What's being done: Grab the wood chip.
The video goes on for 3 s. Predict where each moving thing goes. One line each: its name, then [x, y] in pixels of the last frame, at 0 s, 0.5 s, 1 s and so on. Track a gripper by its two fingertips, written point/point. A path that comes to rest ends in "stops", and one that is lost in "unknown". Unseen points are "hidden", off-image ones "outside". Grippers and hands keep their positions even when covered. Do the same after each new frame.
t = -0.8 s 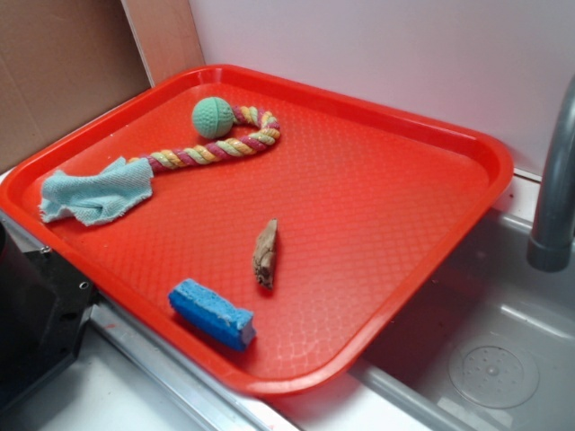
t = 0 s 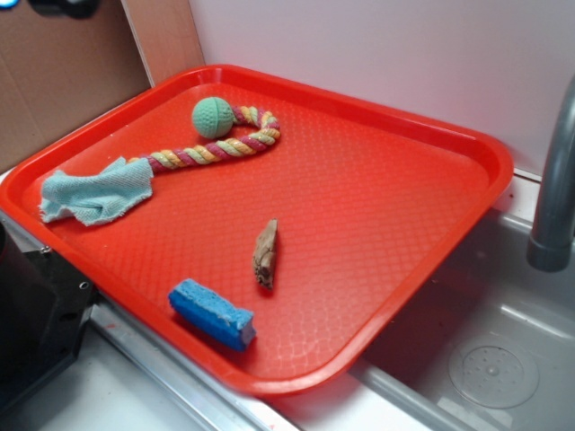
brown wood chip: [265, 255] [265, 255] [265, 255] [265, 255] [258, 251] [249, 247] [243, 244]
robot's right gripper: [14, 8]/[77, 12] [97, 107]/[187, 96] [172, 182]/[262, 171] [218, 245]/[301, 240] [240, 268]/[309, 263] [260, 270]/[298, 266] [216, 196]/[253, 201]

